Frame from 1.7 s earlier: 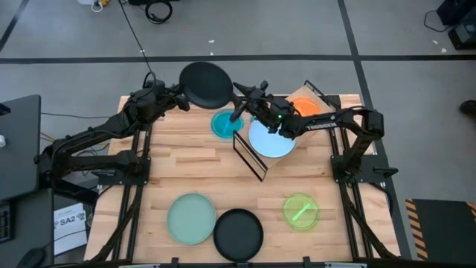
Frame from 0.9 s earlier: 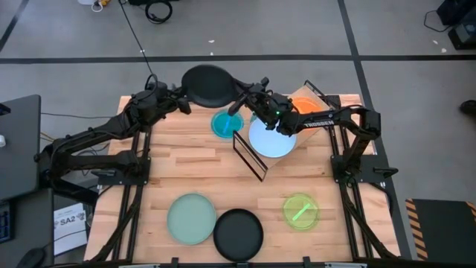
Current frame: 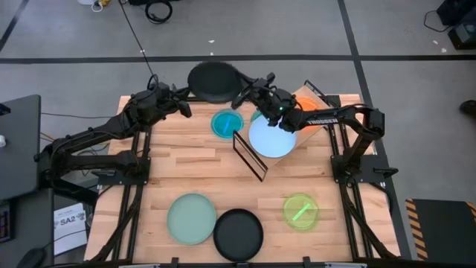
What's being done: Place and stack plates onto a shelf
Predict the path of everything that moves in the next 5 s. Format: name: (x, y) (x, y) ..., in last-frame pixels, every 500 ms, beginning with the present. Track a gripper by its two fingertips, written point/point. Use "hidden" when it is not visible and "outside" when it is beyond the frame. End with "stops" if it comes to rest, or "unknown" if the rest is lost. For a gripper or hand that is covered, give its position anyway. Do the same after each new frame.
black plate: (215, 82) (238, 76) (262, 74) (275, 90) (272, 118) (271, 130) (272, 131) (272, 130) (273, 131) (272, 133) (271, 134)
robot's right gripper: (239, 71)/(239, 71) (255, 60)/(256, 59) (287, 62)/(288, 62) (292, 78)/(293, 77) (285, 105)/(286, 105) (282, 115)/(283, 115) (284, 115)/(284, 114) (284, 114)/(284, 114) (283, 115)/(285, 114) (283, 114)/(286, 112) (285, 110)/(288, 109)

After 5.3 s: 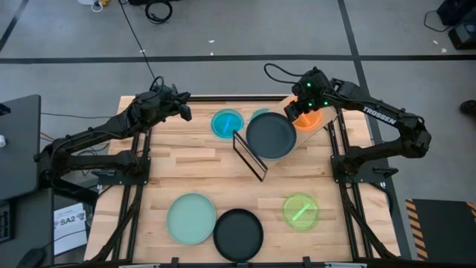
robot's right gripper: (285, 111)/(288, 109) (289, 108)/(292, 106) (290, 133)/(291, 130) (303, 166)/(304, 162) (307, 182)/(308, 179) (306, 190)/(306, 186) (302, 193)/(302, 190) stops

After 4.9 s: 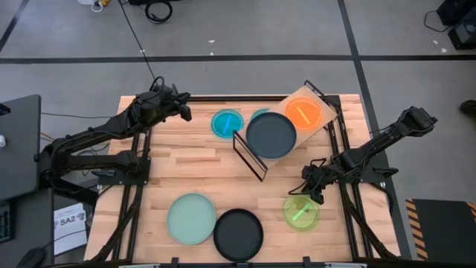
small translucent lime plate: (301, 212) (302, 213) (302, 214) (300, 209) (296, 176) (295, 137) (304, 109) (311, 105) (309, 107) (307, 109) (305, 112)
robot's right gripper: (302, 194)/(302, 193) (303, 195)/(303, 194) (299, 197)/(299, 197) (303, 194)/(303, 193) (305, 162)/(305, 162) (307, 121)/(307, 121) (321, 97)/(322, 97) (331, 94)/(331, 94) (327, 96)/(327, 96) (323, 98)/(323, 97) (322, 98)/(323, 97)

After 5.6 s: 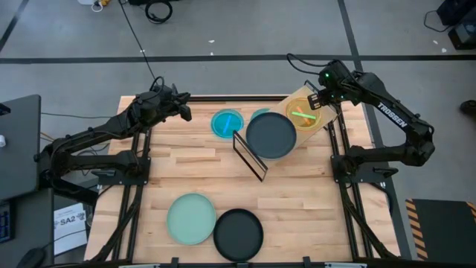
sage green plate: (191, 218) (191, 218) (191, 218) (191, 218) (191, 218) (191, 218) (191, 218) (191, 218) (191, 217) (195, 206) (206, 188)
robot's left gripper: (188, 93)/(190, 94) (198, 105)/(199, 106) (198, 143)/(198, 145) (188, 166)/(190, 171) (186, 184)/(187, 191) (185, 189)/(186, 196) (188, 191)/(190, 197) (189, 193)/(190, 196) (188, 194)/(188, 195) (183, 190)/(184, 190) (193, 173)/(193, 173)
robot's right gripper: (320, 98)/(325, 97) (319, 100)/(323, 98) (308, 111)/(312, 108) (299, 125)/(302, 122) (291, 136)/(293, 132) (288, 140)/(290, 136) (273, 155)/(275, 151) (267, 166)/(267, 161) stops

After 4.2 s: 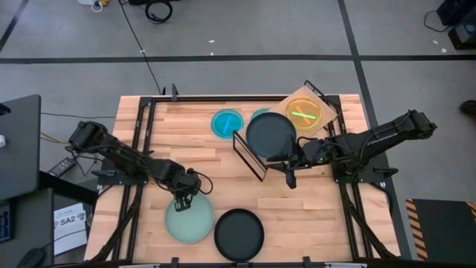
sage green plate: (189, 217) (200, 198) (213, 175) (226, 137) (226, 113) (225, 105) (226, 104) (226, 103) (228, 102) (239, 97) (264, 82)
robot's left gripper: (185, 193)/(185, 194) (185, 187)/(185, 188) (201, 156)/(201, 157) (209, 121)/(209, 122) (204, 100)/(204, 100) (200, 96)/(201, 96) (200, 96)/(201, 96) (201, 96)/(201, 96) (202, 97)/(204, 99) (204, 99)/(208, 102) (205, 100)/(209, 103)
robot's right gripper: (267, 166)/(267, 161) (267, 166)/(267, 161) (266, 164)/(266, 159) (262, 148)/(263, 143) (258, 124)/(262, 117) (247, 118)/(252, 110) (245, 108)/(252, 101) (247, 103)/(250, 100) (250, 100)/(251, 99) (261, 90)/(262, 90) (296, 77)/(297, 76)

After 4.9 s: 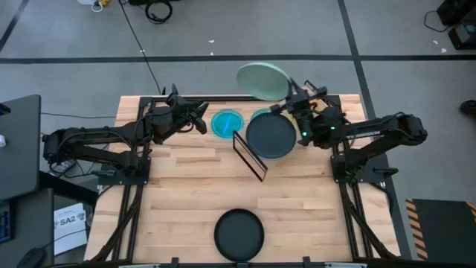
sage green plate: (264, 81) (263, 86) (262, 92) (263, 100) (267, 120) (268, 126) (269, 130) (270, 132) stops
robot's right gripper: (288, 78)/(289, 78) (315, 75)/(316, 75) (298, 81)/(299, 80) (287, 85)/(287, 85) (284, 102)/(284, 101) (281, 108)/(282, 108) (282, 115)/(282, 115) (283, 115)/(284, 114) (282, 115)/(285, 113) (282, 109)/(286, 105) (282, 109)/(286, 105)

